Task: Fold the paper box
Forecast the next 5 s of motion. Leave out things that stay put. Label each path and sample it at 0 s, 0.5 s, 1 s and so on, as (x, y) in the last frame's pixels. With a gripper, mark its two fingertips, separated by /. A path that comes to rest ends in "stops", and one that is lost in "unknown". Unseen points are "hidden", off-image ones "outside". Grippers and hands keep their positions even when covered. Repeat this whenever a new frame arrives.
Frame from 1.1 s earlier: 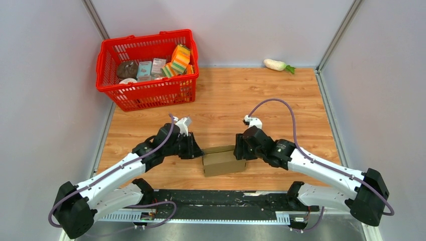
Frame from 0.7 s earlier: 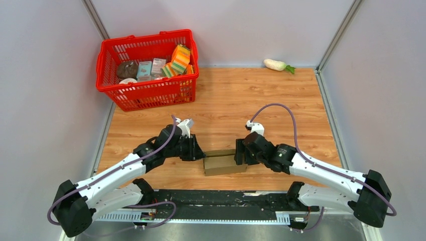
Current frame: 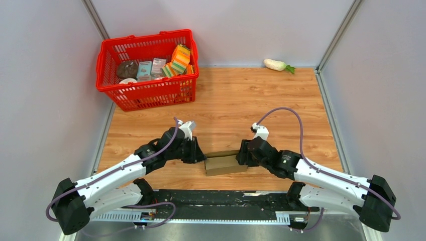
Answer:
robot's left gripper: (205, 158)/(206, 159) (205, 162)/(206, 162) (205, 164)/(206, 164) (201, 166)/(205, 167) (197, 153)/(207, 155) (198, 152)/(208, 152) (203, 159)/(208, 158) (202, 165)/(205, 164) (196, 156)/(203, 156) (198, 165)/(202, 165) (201, 165)/(206, 164)
robot's right gripper: (237, 158)/(246, 157) (236, 158)/(252, 157) (238, 150)/(253, 152) (244, 155)/(252, 156) (241, 156)/(257, 158) (246, 156)/(257, 161) (241, 163)/(248, 167) (241, 167)/(246, 169) (242, 164)/(251, 166) (241, 170)/(245, 170) (238, 167)/(242, 168)

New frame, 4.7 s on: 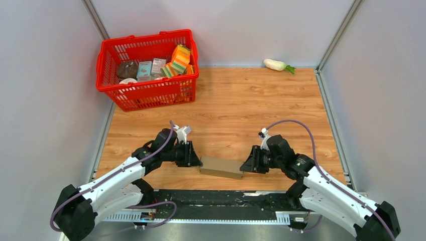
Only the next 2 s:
brown cardboard box: (222, 168) (220, 151) (219, 147) (217, 156) (217, 157)
robot's left gripper: (199, 165)/(202, 165) (202, 162)/(207, 162) (197, 143)/(203, 144) (182, 151)/(192, 152) (172, 122)/(182, 127)
robot's right gripper: (240, 169)/(244, 170) (238, 163)/(242, 163) (230, 144)/(239, 142) (235, 155)/(250, 151) (265, 122)/(285, 120)

